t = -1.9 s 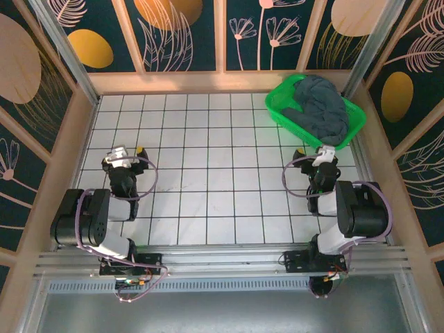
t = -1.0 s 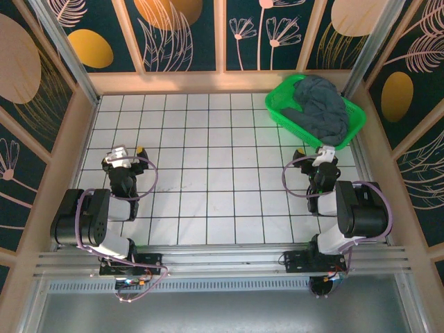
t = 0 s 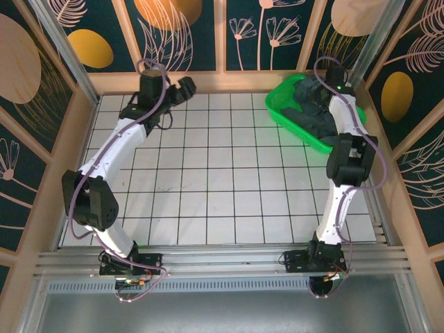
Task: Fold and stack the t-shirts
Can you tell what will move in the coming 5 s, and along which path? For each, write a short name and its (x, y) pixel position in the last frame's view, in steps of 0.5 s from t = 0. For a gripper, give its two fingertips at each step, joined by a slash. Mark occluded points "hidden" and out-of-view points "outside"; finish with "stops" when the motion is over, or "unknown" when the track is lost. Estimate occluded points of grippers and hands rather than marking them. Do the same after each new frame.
dark gray t-shirt: (321, 112) (325, 102) (329, 92) (276, 52) (184, 149) (183, 149) (183, 149) (183, 144) (181, 141) (178, 142) (176, 136)
robot's left gripper: (169, 95)/(188, 84) (198, 104)/(215, 98) (191, 103)/(207, 97) (164, 102)/(184, 94) (130, 123)/(151, 110) (139, 166)/(154, 155) (165, 176)/(167, 174) (160, 154)/(160, 154) (159, 147)/(159, 147) (148, 148)/(148, 148) (142, 119)/(142, 119)
robot's right gripper: (318, 99)/(334, 110) (315, 123)/(317, 124) (340, 53)/(340, 53) (270, 13)/(271, 14) (173, 106)/(190, 108) (229, 122)/(244, 125) (233, 148)/(245, 149) (239, 141)/(240, 141) (242, 131)/(253, 134) (227, 141)/(234, 141) (235, 116)/(236, 116)

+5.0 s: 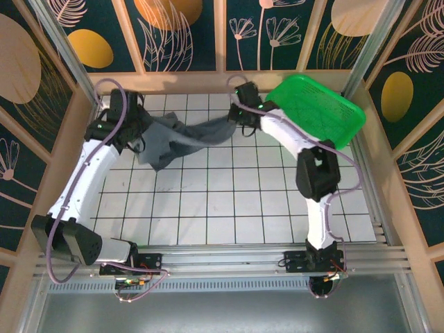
dark gray t-shirt: (176, 136) (196, 105) (191, 111) (196, 119) (200, 149) (201, 162) (201, 162) (201, 162) (201, 162) (199, 162) (197, 163)
robot's left gripper: (143, 121)/(143, 121) (121, 73)/(121, 73) (82, 67)/(82, 66) (116, 43)/(117, 43) (138, 111)/(154, 100) (133, 149)/(148, 139) (122, 180)/(131, 172) (129, 193)/(135, 186) (134, 198)/(140, 191) (134, 191)/(134, 191) (122, 172)/(122, 172)
robot's right gripper: (235, 117)/(235, 117) (256, 52)/(257, 52) (294, 55)/(295, 55) (266, 45)/(267, 45) (248, 105)/(257, 110) (264, 96)/(269, 100) (249, 94)/(255, 98) (238, 140)/(245, 142) (239, 141)/(246, 144) (244, 150)/(251, 152) (257, 188)/(269, 190)

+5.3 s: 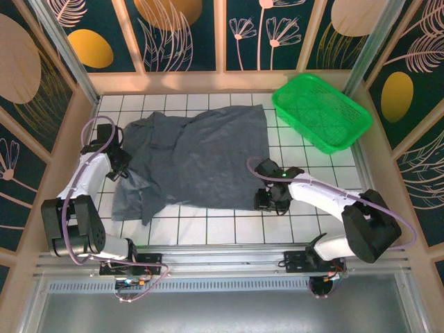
dark gray t-shirt: (195, 163) (195, 140) (194, 118) (189, 100) (183, 101) (176, 89) (168, 70) (188, 127) (193, 140) stops
robot's left gripper: (120, 167)/(120, 167) (120, 167)/(120, 167) (117, 135)/(117, 135) (91, 84)/(91, 84) (43, 37)/(43, 37) (71, 24)/(71, 24) (50, 38)/(50, 38) (114, 179)/(117, 166) (159, 195)/(167, 188) (175, 219)/(188, 216) (172, 217)/(172, 217)
robot's right gripper: (259, 207)/(273, 208) (267, 209)/(270, 209) (272, 124)/(272, 124) (289, 66)/(289, 66) (316, 30)/(316, 30) (278, 24)/(278, 24) (294, 39)/(294, 39) (282, 144)/(293, 151) (272, 145)/(284, 151) stops

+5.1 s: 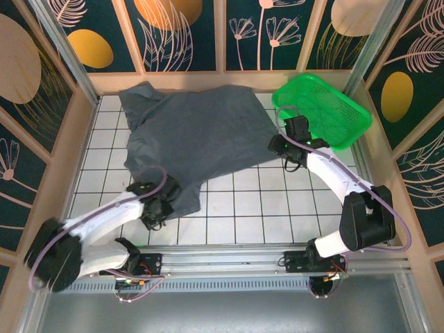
dark gray t-shirt: (191, 142) (188, 145) (188, 145) (190, 148) (192, 151) (195, 149) (197, 146) (200, 143) stops
robot's left gripper: (161, 218)/(161, 218) (137, 212)/(137, 212) (136, 209)/(136, 209) (152, 213)/(152, 213) (146, 214)/(146, 214) (137, 220)/(137, 220) (140, 186)/(140, 186) (136, 165)/(136, 165) (132, 152)/(132, 152) (136, 147)/(136, 147) (132, 146)/(141, 139)
robot's right gripper: (274, 146)/(285, 151) (279, 159)/(289, 165) (268, 170)/(278, 174) (274, 169)/(274, 169) (278, 181)/(278, 181) (279, 190)/(279, 190) (280, 182)/(280, 182) (275, 158)/(276, 158) (274, 152)/(274, 152) (273, 148)/(273, 148) (270, 137)/(283, 143)

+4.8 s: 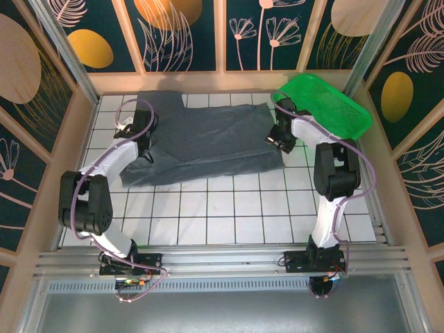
dark gray t-shirt: (200, 141) (200, 141) (200, 142) (207, 152) stops
robot's left gripper: (138, 145)/(142, 141) (139, 167)/(141, 165) (143, 177)/(144, 176) (134, 197)/(136, 195) (153, 181)/(159, 173) (160, 180)/(166, 173) (164, 165)/(164, 165) (166, 156)/(166, 156) (170, 146)/(170, 146) (174, 141)/(178, 138) (156, 135)/(162, 128)
robot's right gripper: (271, 143)/(282, 149) (277, 147)/(279, 148) (272, 164)/(273, 165) (278, 189)/(283, 191) (274, 169)/(283, 172) (274, 168)/(283, 172) (282, 169)/(291, 175) (278, 170)/(285, 180) (280, 164)/(286, 174) (281, 155)/(286, 163) (275, 155)/(282, 161)

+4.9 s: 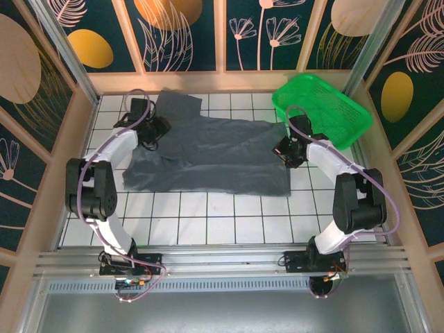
dark gray t-shirt: (207, 152) (207, 152) (207, 152) (207, 152) (207, 152) (207, 152) (207, 152) (204, 162) (203, 173) (203, 177) (203, 177)
robot's left gripper: (160, 134)/(167, 127) (175, 143)/(181, 140) (175, 146)/(182, 145) (180, 145)/(180, 145) (188, 138)/(188, 138) (181, 140)/(192, 138) (149, 169)/(154, 166) (146, 186)/(148, 182) (141, 207)/(142, 202) (137, 144)/(142, 137) (148, 115)/(155, 110)
robot's right gripper: (277, 153)/(284, 159) (264, 155)/(273, 159) (256, 148)/(264, 151) (253, 143)/(262, 146) (253, 143)/(262, 146) (255, 146)/(264, 150) (268, 167)/(276, 171) (270, 178)/(279, 182) (271, 195)/(281, 199) (264, 132)/(271, 134) (281, 119)/(286, 122)

